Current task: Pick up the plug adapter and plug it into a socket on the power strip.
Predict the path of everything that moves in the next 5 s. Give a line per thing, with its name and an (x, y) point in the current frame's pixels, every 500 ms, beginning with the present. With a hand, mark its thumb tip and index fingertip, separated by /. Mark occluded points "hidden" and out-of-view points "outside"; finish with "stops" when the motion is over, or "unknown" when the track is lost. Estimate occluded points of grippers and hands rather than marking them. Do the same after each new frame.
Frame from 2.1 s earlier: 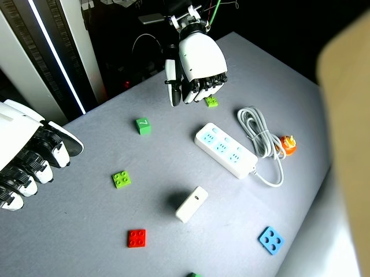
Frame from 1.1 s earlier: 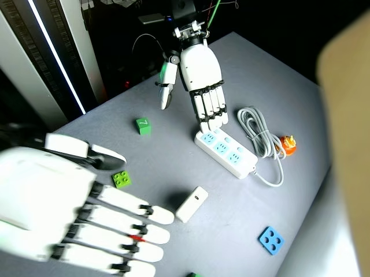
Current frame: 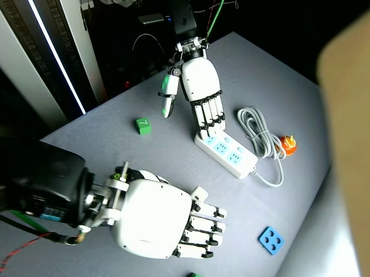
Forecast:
white plug adapter: (192, 204) (192, 204) (194, 206) (196, 208) (194, 206) (192, 204) (192, 198) (199, 186) (212, 185) hidden hidden
left robot hand: (175, 194)/(225, 214) (182, 199)/(229, 219) (185, 200)/(228, 219) (189, 202)/(231, 220) (187, 200)/(225, 216) (185, 200)/(213, 214) (184, 193)/(203, 203) (190, 182)/(210, 191) (218, 171)/(238, 180) (239, 156)/(259, 164) (236, 154)/(255, 161)

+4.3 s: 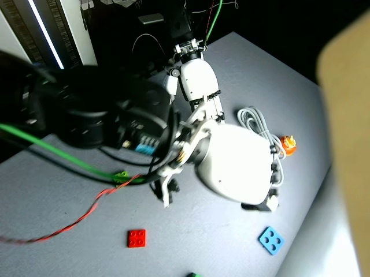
left robot hand: (240, 157)/(261, 166) (237, 155)/(257, 162) (234, 152)/(253, 159) (235, 150)/(252, 157) (237, 147)/(254, 154) (239, 145)/(256, 152) (238, 145)/(255, 152) (237, 146)/(253, 153) (235, 147)/(251, 155) (233, 149)/(249, 157) (231, 149)/(248, 157)

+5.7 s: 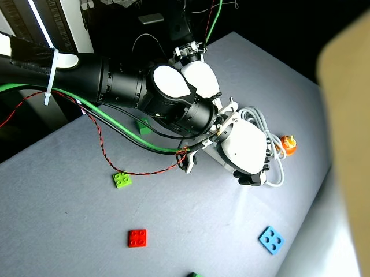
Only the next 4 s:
left robot hand: (232, 148)/(249, 156) (232, 148)/(249, 156) (229, 150)/(246, 158) (226, 147)/(251, 154) (218, 136)/(250, 143) (195, 128)/(221, 142) (157, 138)/(166, 164) (131, 158)/(119, 184) (121, 175)/(106, 193)
right robot hand: (166, 119)/(205, 139) (166, 119)/(205, 139) (166, 120)/(205, 140) (167, 120)/(205, 140) (166, 119)/(204, 139) (167, 116)/(205, 134) (178, 110)/(207, 115) (192, 103)/(205, 97) (194, 102)/(208, 95)

